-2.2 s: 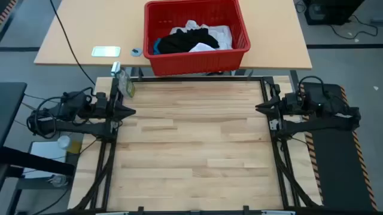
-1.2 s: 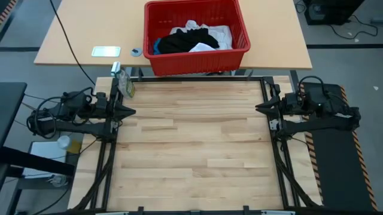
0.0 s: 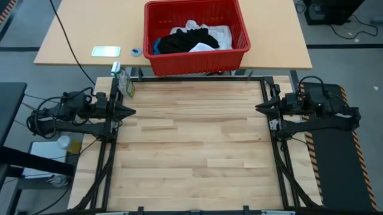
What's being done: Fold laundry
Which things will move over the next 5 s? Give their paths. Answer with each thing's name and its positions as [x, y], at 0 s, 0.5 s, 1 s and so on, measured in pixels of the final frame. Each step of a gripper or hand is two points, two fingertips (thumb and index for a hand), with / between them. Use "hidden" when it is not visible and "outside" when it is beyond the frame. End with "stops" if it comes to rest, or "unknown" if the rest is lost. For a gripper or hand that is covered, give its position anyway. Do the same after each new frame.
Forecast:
robot's left gripper: [137, 112]/[137, 113] [137, 112]/[137, 113] [137, 112]/[137, 113] [137, 112]/[137, 113] [128, 101]/[128, 102] [146, 107]/[146, 108] [151, 117]/[151, 117] [155, 121]/[155, 122] [153, 115]/[153, 116] [134, 96]/[134, 96] [133, 88]/[133, 89]
robot's right gripper: [255, 110]/[255, 107] [255, 110]/[255, 107] [255, 110]/[255, 107] [255, 110]/[255, 107] [261, 99]/[261, 96] [249, 103]/[249, 100] [248, 108]/[248, 107] [244, 111]/[243, 109] [252, 103]/[251, 101] [272, 87]/[272, 86] [270, 71]/[270, 70]

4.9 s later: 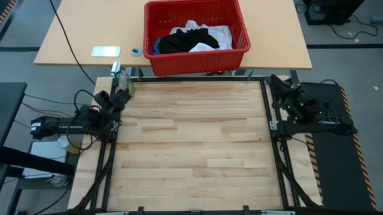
red plastic laundry basket: [196, 37] [196, 37] [196, 37] [196, 37] [196, 37] [196, 37] [196, 37] [196, 37] [194, 37] [192, 40] [190, 44]
white cloth: [205, 38] [205, 38] [205, 38] [205, 38] [205, 38] [205, 38] [205, 38] [204, 38] [203, 38] [201, 42] [199, 46]
black garment: [186, 42] [186, 42] [186, 42] [186, 42] [186, 42] [186, 42] [186, 42] [186, 42] [185, 41] [183, 45] [181, 49]
hand on the left: outside outside outside outside outside outside [148, 197]/[140, 198] [145, 191]/[140, 189] [142, 199]/[142, 188] [143, 208]/[144, 198] outside
robot's left gripper: [130, 90]/[130, 90] [145, 83]/[145, 83] [155, 79]/[156, 79] [160, 82]/[160, 82] [169, 72]/[169, 73] [174, 58]/[177, 60] [176, 54]/[179, 60] [170, 50]/[172, 56] [167, 52]/[168, 55] [168, 62]/[168, 65] [162, 66]/[163, 70]
robot's right gripper: [270, 76]/[271, 74] [260, 65]/[261, 64] [234, 65]/[235, 64] [223, 55]/[223, 55] [217, 54]/[218, 54] [221, 53]/[223, 52] [222, 52]/[225, 51] [222, 53]/[224, 51] [222, 52]/[224, 51] [225, 58]/[227, 56] [207, 56]/[210, 53]

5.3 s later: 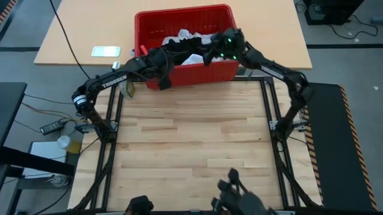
white cloth: [198, 48] [198, 48] [198, 49] [198, 51] [200, 47] [202, 42] [205, 37] [214, 52] [216, 64] [201, 68] [180, 51]
black garment: [180, 51] [180, 51] [180, 52] [179, 53] [179, 52] [180, 51] [181, 50] [184, 51] [186, 52] [186, 50] [188, 50]
robot's left gripper: [162, 65]/[165, 72] [159, 62]/[165, 69] [158, 63]/[165, 69] [158, 63]/[164, 69] [159, 60]/[166, 66] [161, 53]/[168, 58] [175, 44]/[180, 50] [187, 58]/[194, 67] [190, 62]/[194, 70] [189, 49]/[189, 49] [158, 6]/[158, 6]
robot's right gripper: [198, 49]/[200, 46] [191, 54]/[197, 48] [196, 60]/[200, 56] [196, 63]/[200, 60] [200, 61]/[200, 61] [200, 9]/[200, 9] outside [240, 23]/[240, 23] [250, 44]/[250, 44] [242, 65]/[238, 58] [217, 71]/[218, 64]

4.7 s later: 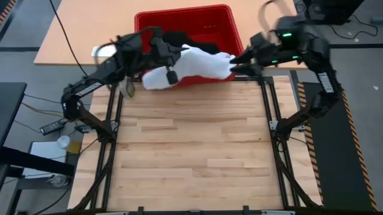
white cloth: [191, 67] [173, 48] [156, 68] [163, 111] [167, 151] [182, 142] [186, 136] stops
robot's left gripper: [189, 51]/[189, 51] outside [146, 21]/[146, 21] [136, 86]/[135, 86] [167, 90]/[167, 90] [185, 83]/[185, 86] [188, 83]/[189, 93] [175, 93]/[174, 102] [166, 113]/[162, 122] [184, 139]/[180, 147] [182, 147]/[181, 153]
robot's right gripper: [229, 72]/[229, 65] [213, 69]/[215, 63] [218, 76]/[221, 70] [208, 76]/[210, 70] [211, 68]/[215, 62] [220, 62]/[223, 56] [227, 66]/[230, 61] [209, 80]/[213, 75] [198, 106]/[202, 102] [219, 115]/[223, 109] [227, 127]/[228, 120]

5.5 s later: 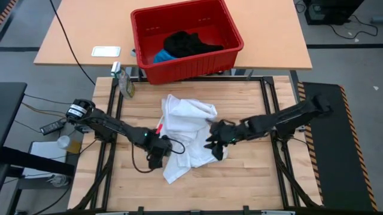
white cloth: [187, 137] [188, 137] [192, 137] [195, 140] [195, 140] [195, 140] [192, 136] [190, 133] stops
robot's left gripper: [158, 148]/[159, 155] [158, 140]/[157, 146] [152, 137]/[152, 143] [165, 132]/[165, 139] [174, 123]/[173, 129] [181, 129]/[178, 134] [180, 118]/[180, 118] [157, 97]/[158, 99] [175, 137]/[175, 144] [195, 157]/[193, 164] [193, 159]/[190, 165]
robot's right gripper: [204, 147]/[206, 141] [213, 155]/[215, 150] [236, 159]/[237, 154] [241, 151]/[243, 145] [228, 142]/[231, 138] [223, 142]/[226, 139] [222, 146]/[225, 142] [225, 153]/[228, 149] [232, 151]/[235, 147] [231, 148]/[234, 143] [229, 147]/[232, 143]

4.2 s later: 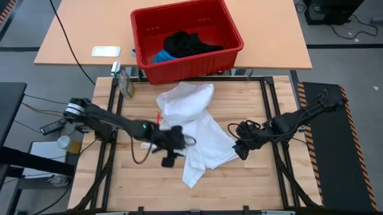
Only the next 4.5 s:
white cloth: [190, 131] [190, 131] [190, 131] [189, 127] [187, 125] [186, 122] stops
robot's left gripper: [186, 149]/[184, 157] [195, 159]/[192, 166] [192, 159]/[191, 163] [197, 152]/[197, 152] [199, 88]/[199, 88] [199, 72]/[200, 72] [201, 71]/[201, 71] [201, 71]/[201, 71] [202, 74]/[202, 74] [200, 77]/[201, 79]
robot's right gripper: [233, 148]/[235, 144] [231, 148]/[233, 143] [229, 147]/[231, 142] [229, 153]/[231, 148] [225, 153]/[226, 148] [218, 155]/[220, 147] [204, 134]/[210, 124] [200, 116]/[208, 109] [208, 114]/[214, 109] [215, 113]/[215, 113]

